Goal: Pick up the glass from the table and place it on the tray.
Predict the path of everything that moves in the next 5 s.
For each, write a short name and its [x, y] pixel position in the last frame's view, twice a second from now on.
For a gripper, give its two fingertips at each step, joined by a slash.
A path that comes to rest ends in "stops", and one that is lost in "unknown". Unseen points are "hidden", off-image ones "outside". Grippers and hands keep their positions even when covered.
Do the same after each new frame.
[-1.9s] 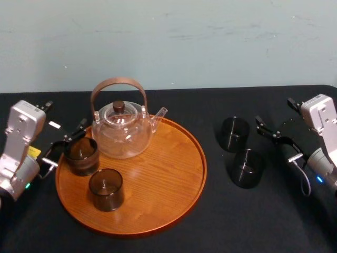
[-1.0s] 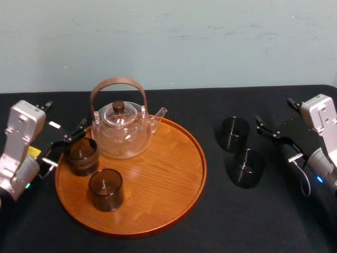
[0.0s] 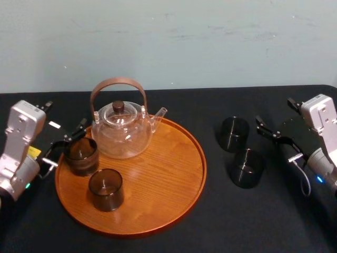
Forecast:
robot's right gripper: [259, 116]/[289, 100] [256, 128]/[284, 110] [254, 151]/[282, 131] [249, 165]/[275, 146] [246, 171]/[271, 152] [243, 175]/[267, 156] [239, 174]/[263, 156] [232, 172]/[256, 154] stops

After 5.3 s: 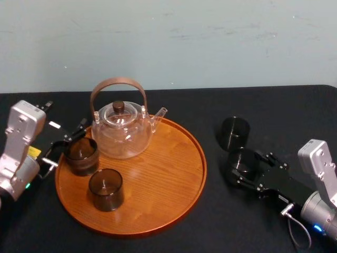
dark tinted glass: [242, 167] [225, 165] [203, 168] [188, 172] [179, 173] [167, 177] [155, 180] [149, 184] [148, 186] [148, 187] [149, 189]
robot's right gripper: [234, 170]/[255, 153] [217, 170]/[238, 149] [192, 176]/[212, 153] [180, 180]/[199, 156] [170, 180]/[189, 157] [157, 183]/[176, 159] [147, 188]/[165, 163] [141, 192]/[159, 167] [141, 193]/[158, 169] [140, 194]/[159, 167] [142, 193]/[162, 165]

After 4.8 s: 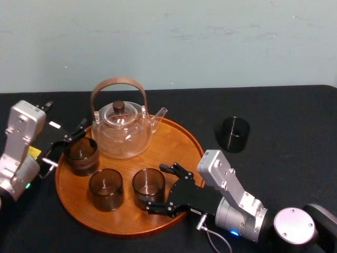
robot's right gripper: [140, 195]/[160, 167] [149, 179]/[170, 150] [182, 164]/[206, 135] [238, 159]/[265, 138] [265, 150]/[294, 135] [250, 144]/[277, 130] [235, 135]/[260, 121] [230, 129]/[255, 115] [226, 128]/[250, 115] [224, 132]/[247, 119] [224, 134]/[247, 121]

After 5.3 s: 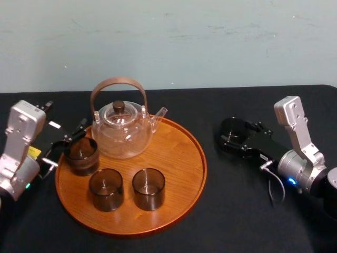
dark tinted glass: [233, 135] [233, 135] [233, 135] [233, 135] [233, 134] [234, 134] [231, 131] [215, 133] [198, 139] [187, 142] [179, 145]
robot's right gripper: [223, 136]/[247, 123] [224, 138]/[247, 125] [223, 137]/[246, 125] [222, 136]/[245, 123] [223, 135]/[244, 124] [223, 135]/[244, 124] [221, 132]/[242, 119] [203, 138]/[224, 121] [184, 144]/[204, 126] [176, 146]/[195, 128] [168, 149]/[187, 131]

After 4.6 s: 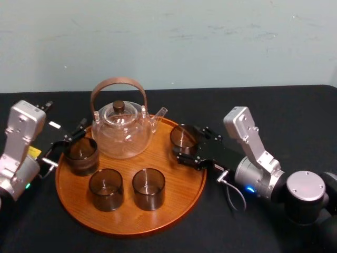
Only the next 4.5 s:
dark tinted glass: [185, 143] [178, 145] [177, 146] [176, 149] stops
robot's right gripper: [174, 147]/[193, 129] [167, 150]/[186, 132] [167, 151]/[186, 131] [167, 151]/[187, 131] [171, 143]/[193, 122] [194, 131]/[218, 110] [243, 129]/[272, 112] [262, 135]/[292, 120] stops

